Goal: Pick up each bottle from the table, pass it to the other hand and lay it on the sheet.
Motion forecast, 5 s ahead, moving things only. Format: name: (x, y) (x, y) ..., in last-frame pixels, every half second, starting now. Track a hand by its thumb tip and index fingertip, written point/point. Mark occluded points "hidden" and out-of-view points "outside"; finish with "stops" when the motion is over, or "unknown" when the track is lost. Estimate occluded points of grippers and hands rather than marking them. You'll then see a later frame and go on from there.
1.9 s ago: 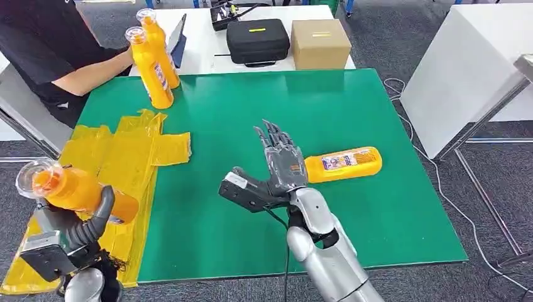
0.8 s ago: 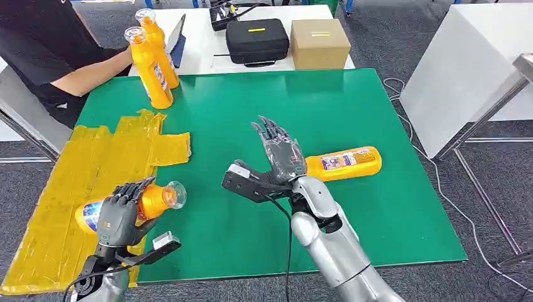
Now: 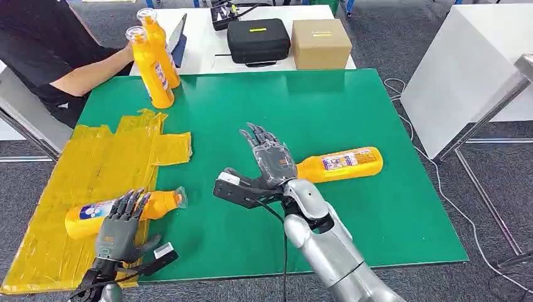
orange detergent bottle: (122, 212) (127, 224) (122, 219) (118, 211) (98, 142) (82, 58) (123, 55) stops
orange detergent bottle: (337, 165) (337, 165) (337, 165) (337, 165) (338, 166) (341, 168) (349, 172) (354, 172) (344, 178) (208, 151) (169, 156)
left robot hand: (159, 238)/(150, 194) (107, 219)/(68, 194) (31, 227)/(61, 186) (30, 217)/(63, 183) (22, 225)/(58, 192) (23, 232)/(59, 197) (24, 228)/(62, 195) (27, 224)/(65, 192) (41, 224)/(79, 194) (122, 212)/(127, 179) (133, 193)/(127, 173)
right robot hand: (227, 170)/(240, 130) (249, 183)/(257, 135) (298, 180)/(306, 139) (313, 184)/(317, 152) (333, 177)/(336, 146) (346, 180)/(346, 152) (357, 181)/(359, 157) (363, 183)/(366, 159) (354, 187)/(355, 164) (241, 170)/(235, 132) (207, 175)/(201, 135)
human hand: (137, 45)/(147, 47) (119, 77)/(123, 82) (97, 189)/(81, 204) (98, 196)/(87, 219) (89, 129)/(80, 149) (91, 76)/(103, 94) (119, 67)/(130, 79) (108, 33)/(117, 38) (119, 60)/(127, 64) stops

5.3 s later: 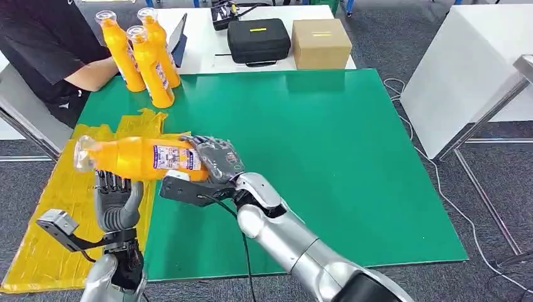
orange detergent bottle: (146, 159) (140, 158) (139, 162) (137, 166) (122, 188) (109, 206) (106, 208) (106, 201) (98, 193) (87, 185) (120, 196)
left robot hand: (139, 181)/(127, 169) (142, 179)/(129, 166) (145, 180)/(125, 154) (148, 180)/(121, 141) (137, 188)/(122, 157) (124, 201)/(118, 173) (122, 202)/(119, 184) (117, 193)/(113, 177) (118, 184)/(102, 169) (121, 177)/(90, 161) (142, 217)/(137, 176)
right robot hand: (187, 178)/(181, 138) (181, 178)/(175, 139) (179, 181)/(174, 143) (177, 184)/(172, 147) (161, 205)/(157, 165) (153, 223)/(145, 179) (151, 226)/(143, 181) (150, 219)/(156, 170) (161, 201)/(171, 152) (174, 180)/(187, 134) (199, 178)/(210, 124)
human hand: (117, 58)/(127, 62) (117, 57)/(127, 61) (107, 50)/(118, 53) (97, 43)/(109, 45) (98, 46)/(111, 47) (97, 43)/(109, 45) (110, 54)/(122, 58) (117, 59)/(127, 64) stops

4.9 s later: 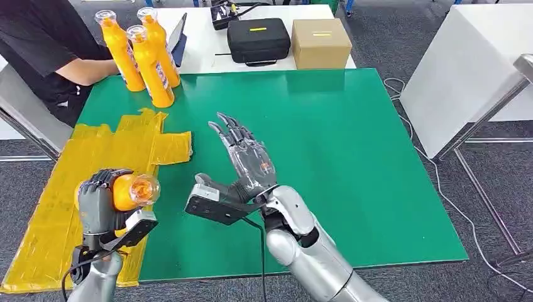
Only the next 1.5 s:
orange detergent bottle: (115, 193) (138, 209) (150, 206) (153, 203)
left robot hand: (138, 214)/(132, 172) (157, 230)/(158, 193) (164, 236)/(162, 181) (158, 207)/(145, 166)
right robot hand: (197, 177)/(209, 123) (205, 182)/(213, 128) (200, 186)/(207, 131) (222, 177)/(225, 116)
human hand: (118, 61)/(128, 65) (117, 59)/(127, 63) (99, 26)/(107, 24) (103, 92)/(102, 103)

